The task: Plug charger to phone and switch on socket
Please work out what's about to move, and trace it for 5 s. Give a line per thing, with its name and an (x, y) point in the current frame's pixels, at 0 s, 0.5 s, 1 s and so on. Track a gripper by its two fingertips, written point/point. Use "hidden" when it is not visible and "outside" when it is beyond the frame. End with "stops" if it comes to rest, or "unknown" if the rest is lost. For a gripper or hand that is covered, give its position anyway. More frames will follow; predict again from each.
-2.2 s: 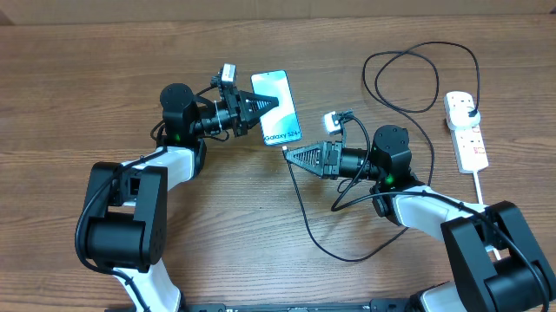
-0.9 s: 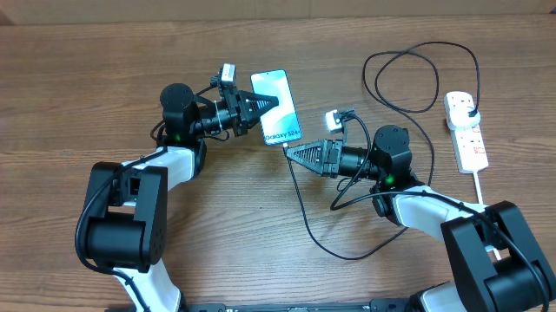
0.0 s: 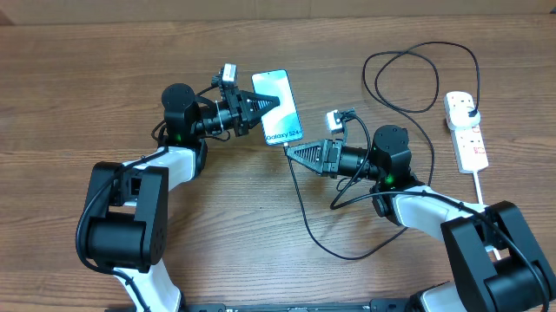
Galaxy smartphone: (277, 107) (277, 107) (277, 106) (277, 105) (276, 104) (277, 104) (281, 108) (281, 112) (264, 111) (236, 107) (232, 106)
robot's left gripper: (279, 102)/(279, 102) (279, 102)/(279, 102) (279, 102)/(279, 101) (279, 102)/(279, 101) (278, 100)/(278, 100) (279, 100)/(279, 100) (283, 105)/(283, 104) (284, 108)/(284, 107) (262, 105)/(262, 105) (237, 102)/(237, 101) (230, 102)/(230, 101)
robot's right gripper: (289, 151)/(289, 151) (289, 151)/(289, 151) (290, 149)/(290, 149) (290, 149)/(290, 149) (290, 146)/(290, 146) (288, 146)/(288, 146) (295, 149)/(295, 149) (296, 148)/(296, 148) (282, 160)/(289, 158) (263, 166)/(284, 159) (271, 175)/(291, 163)

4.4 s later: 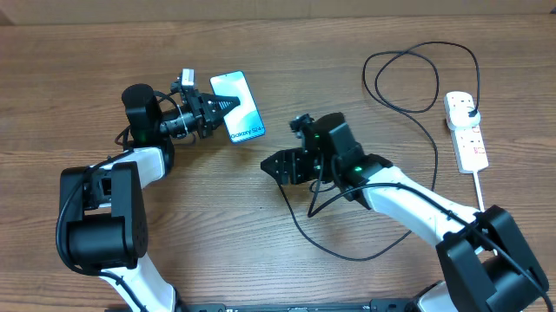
Galaxy smartphone: (237, 107) (233, 106) (228, 106) (228, 106) (228, 106) (230, 108) (243, 110) (254, 117) (259, 128) stops
robot's left gripper: (239, 102)/(239, 102) (230, 102)/(230, 101) (230, 101)/(230, 101) (230, 101)/(230, 101) (230, 101)/(230, 101) (230, 101)/(230, 101) (246, 104)/(246, 104) (250, 133)/(250, 132) (252, 127)/(252, 127) (263, 127)/(263, 126) (262, 122)/(262, 121)
robot's right gripper: (264, 165)/(284, 160) (268, 173)/(289, 160) (269, 176)/(286, 165) (271, 177)/(282, 168) (274, 170)/(274, 170) (273, 171)/(273, 171) (278, 169)/(278, 169) (279, 185)/(279, 185) (280, 201)/(280, 201) (269, 198)/(269, 198) (273, 181)/(273, 181)

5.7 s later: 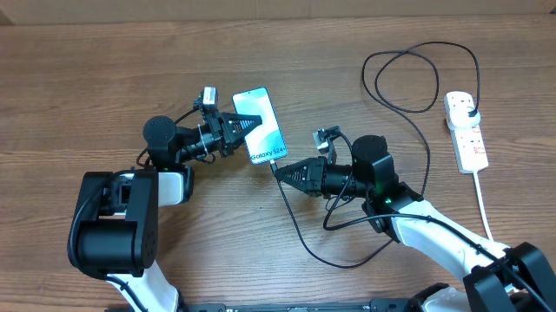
Galaxy smartphone: (260, 126) (260, 126) (260, 126) (261, 126) (264, 127) (264, 127) (265, 128) (266, 130) (267, 134) (270, 131) (279, 117)
robot's left gripper: (261, 121)/(261, 121) (261, 121)/(261, 121) (261, 121)/(261, 121) (262, 121)/(262, 121) (266, 122)/(266, 122) (267, 123)/(267, 122) (267, 123)/(267, 123) (268, 126)/(268, 126) (268, 128)/(268, 128) (269, 125)/(269, 125) (279, 109)/(280, 109)
robot's right gripper: (278, 173)/(278, 173) (278, 173)/(278, 173) (278, 173)/(278, 173) (278, 174)/(278, 174) (278, 174)/(278, 174) (278, 173)/(278, 173) (277, 173)/(277, 173) (277, 172)/(277, 172) (279, 165)/(288, 166) (306, 173)/(330, 174) (318, 173)/(348, 177)

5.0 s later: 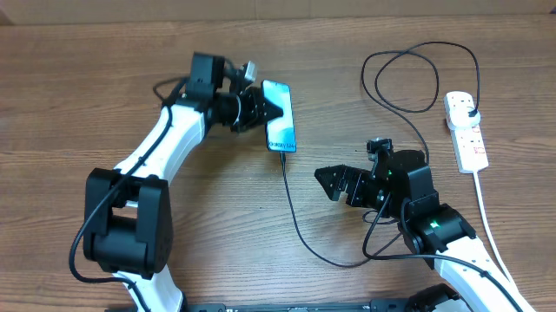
Galaxy smartphone: (279, 116) (274, 126) (270, 134) stops
robot's left gripper: (279, 111)/(280, 111) (272, 126)/(273, 126) (256, 135)/(269, 131) (241, 141)/(274, 131) (223, 114)/(261, 106) (251, 107)/(292, 113) (254, 106)/(296, 113) (254, 106)/(296, 113) (254, 106)/(296, 113) (254, 106)/(296, 113) (250, 110)/(292, 116)
robot's right gripper: (318, 173)/(348, 177) (320, 175)/(351, 180) (321, 176)/(352, 182) (325, 175)/(357, 181) (444, 114)/(470, 142) (494, 130)/(494, 130) (492, 128)/(492, 128) (479, 127)/(479, 127) (476, 129)/(476, 129) (472, 132)/(472, 132) (466, 150)/(466, 150)

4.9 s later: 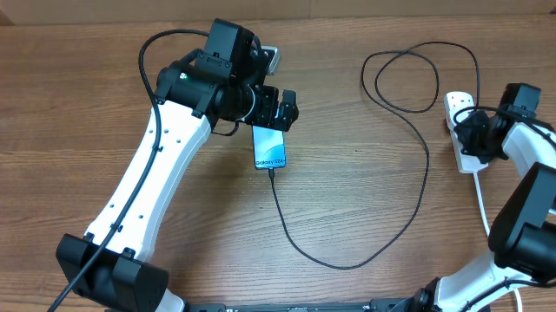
robot's left gripper: (253, 108)/(295, 115) (234, 112)/(279, 119) (192, 145)/(244, 157) (176, 176)/(229, 190) (179, 175)/(231, 187) (180, 172)/(232, 183) (112, 183)/(170, 179) (144, 170)/(192, 172) (158, 179)/(200, 181) stops
robot's right gripper: (462, 140)/(462, 140) (498, 132)/(498, 132) (407, 150)/(415, 152) (376, 168)/(423, 170) stops

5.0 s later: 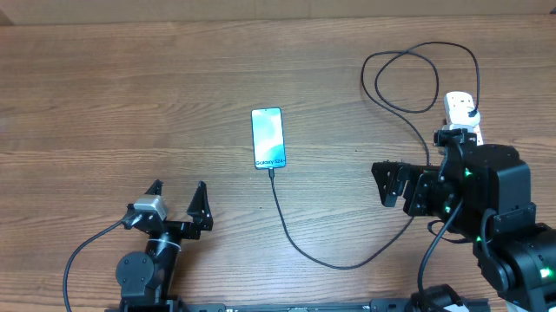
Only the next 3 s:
robot's right gripper: (376, 168)/(423, 170) (378, 165)/(425, 167) (386, 158)/(432, 157) (387, 175)/(428, 169) (392, 174)/(434, 163) (378, 180)/(417, 172) (378, 180)/(417, 174)

